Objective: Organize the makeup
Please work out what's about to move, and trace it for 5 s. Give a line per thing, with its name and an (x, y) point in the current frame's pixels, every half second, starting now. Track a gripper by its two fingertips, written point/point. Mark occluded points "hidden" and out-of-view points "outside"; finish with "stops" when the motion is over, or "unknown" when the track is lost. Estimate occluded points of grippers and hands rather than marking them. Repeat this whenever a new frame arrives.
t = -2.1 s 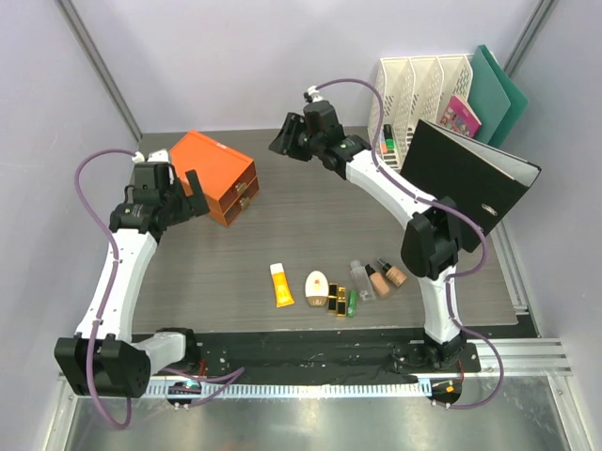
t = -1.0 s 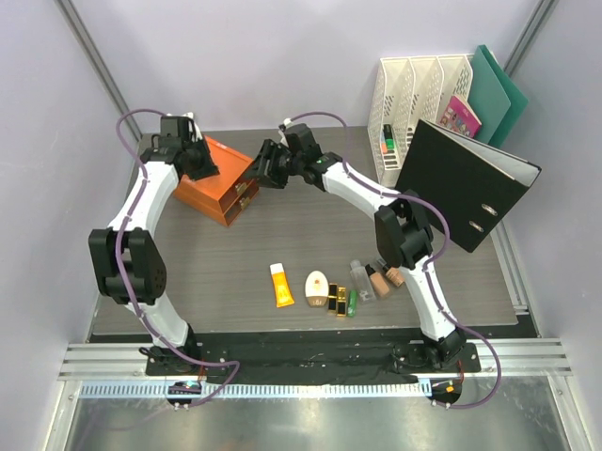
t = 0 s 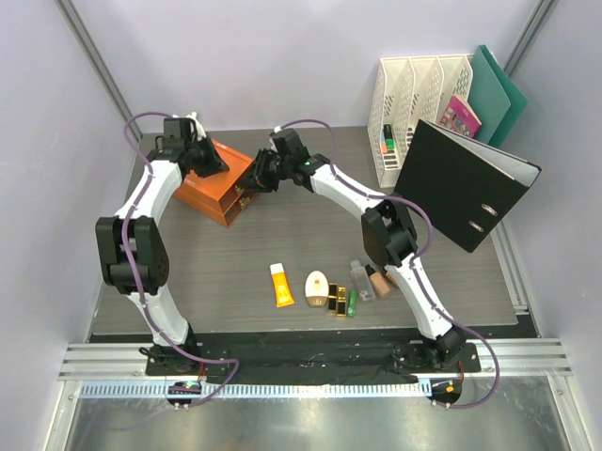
clear plastic drawer: (217, 179) (221, 181) (234, 188) (248, 195) (256, 198) (261, 200) stops
robot's right gripper: (239, 188)/(243, 190) (245, 190)/(246, 191) (263, 201)/(265, 201) (276, 209)/(278, 209) (285, 212)/(286, 213) (288, 211)/(303, 212) (294, 233)/(313, 231) (309, 252)/(327, 250) (342, 262)/(361, 259) (355, 283)/(372, 280) (356, 283)/(369, 281)

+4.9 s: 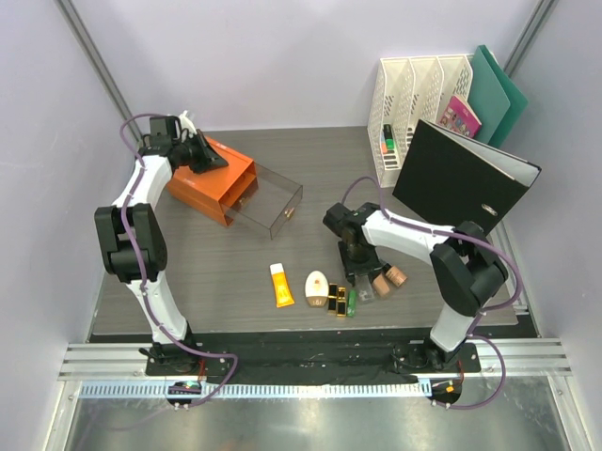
clear plastic bottle: (363, 282) (343, 248) (302, 199) (264, 192) (256, 193) (260, 199) (266, 204) (278, 206) stops
slim beige foundation bottle: (377, 280) (377, 280) (377, 280) (377, 280) (377, 280) (377, 280) (377, 280) (377, 280) (378, 283) (347, 238) (282, 183)
robot's right gripper: (356, 284)/(370, 281) (339, 251)/(353, 249) (296, 192)/(310, 192) (256, 190)/(267, 194) (251, 187)/(262, 193) (251, 185)/(266, 194) (307, 184)/(327, 189) (375, 280)/(396, 278) (377, 287)/(385, 286) (341, 241)/(352, 241) (276, 180)/(285, 183)

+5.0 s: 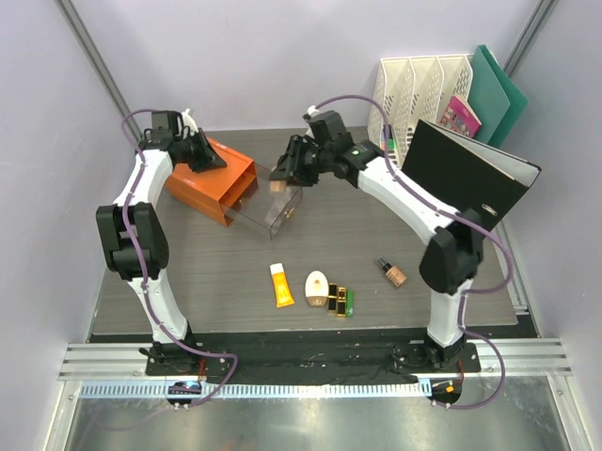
slim beige foundation bottle: (278, 180) (251, 196) (261, 196) stops
round tan foundation bottle: (392, 272) (392, 272) (392, 272) (392, 272) (392, 272) (394, 273) (397, 274) (380, 256) (327, 196) (266, 182) (257, 191)
robot's right gripper: (272, 180)/(281, 183) (246, 195)/(254, 198) (255, 196)/(265, 200) (257, 188)/(276, 197) (327, 192)/(354, 194) (381, 273)/(408, 272) (388, 281)/(413, 280) (381, 275)/(393, 274) (319, 184)/(330, 186) (255, 187)/(266, 189) (246, 199)/(256, 201)

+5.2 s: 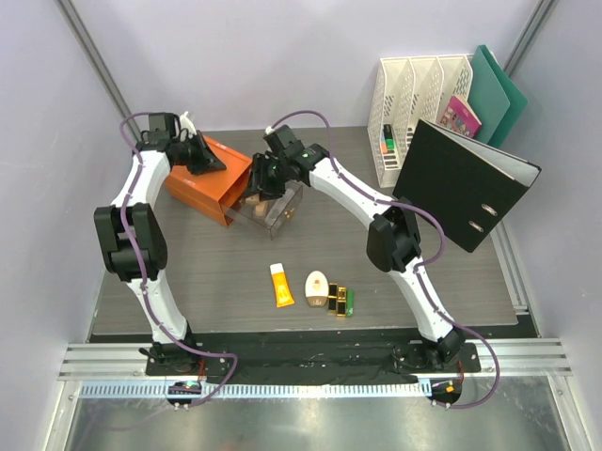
round tan foundation bottle: (254, 194) (235, 195) (230, 195) (244, 195) (251, 196) stops
white oval bottle with tan cap: (317, 288) (317, 288) (317, 288) (317, 288) (315, 288) (309, 292) (302, 293) (303, 274) (306, 226) (287, 181) (256, 183)
green lip balm tube: (350, 303) (350, 303) (350, 303) (350, 303) (350, 303) (358, 304) (364, 305) (371, 307) (379, 309) (387, 311) (393, 312)
robot's right gripper: (244, 198)/(256, 200) (246, 196)/(263, 199) (306, 232)/(323, 230) (318, 286)/(335, 282) (309, 287)/(326, 282) (306, 288)/(324, 284) (305, 284)/(305, 284) (313, 273)/(314, 272) (314, 221)/(315, 220) (291, 172)/(292, 172) (259, 179)/(261, 179)

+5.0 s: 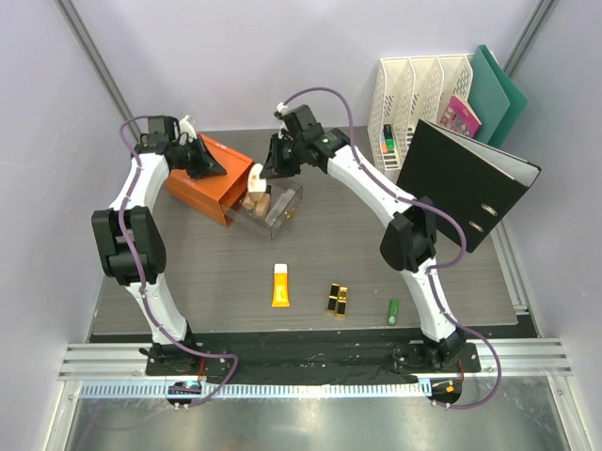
white oval bottle with tan cap: (257, 182) (246, 189) (232, 195) (232, 195) (232, 195) (232, 195) hidden hidden (232, 195) stops
orange tube with white cap: (280, 286) (280, 286) (280, 286) (280, 286) (280, 286) (278, 285) (263, 268) (249, 231) (280, 179) (268, 195) (269, 191)
robot's right gripper: (262, 178)/(263, 178) (249, 183)/(253, 183) (249, 186)/(264, 188) (269, 264)/(286, 255) (276, 297)/(296, 283) (276, 293)/(287, 285) (280, 288)/(280, 288) (247, 234)/(247, 234) (281, 183)/(282, 182) (264, 199)/(269, 198) (260, 186)/(277, 185)

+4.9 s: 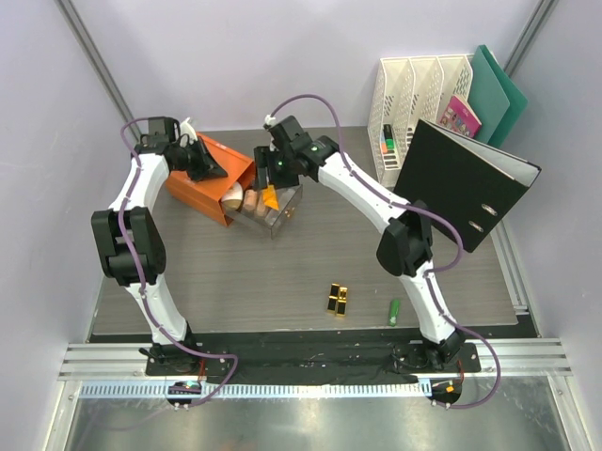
clear plastic drawer: (262, 201) (262, 201) (262, 201) (260, 200) (239, 189) (229, 184) stops
clear plastic bottle: (279, 207) (279, 207) (279, 207) (277, 207) (254, 197) (243, 193) stops
slim beige foundation bottle: (263, 201) (263, 201) (263, 201) (262, 202) (240, 191) hidden hidden hidden hidden hidden hidden
orange tube with white cap: (269, 191) (270, 191) (271, 192) (270, 192) (248, 180) (241, 175) stops
robot's right gripper: (255, 189)/(274, 187) (311, 176)/(311, 176) (306, 216)/(306, 216) (289, 222)/(289, 222) (266, 207)/(266, 207) (249, 208)/(249, 208) (252, 202)/(252, 202) (244, 181)/(244, 181) (240, 172)/(240, 172) (240, 178)/(240, 178) (242, 183)/(242, 183)

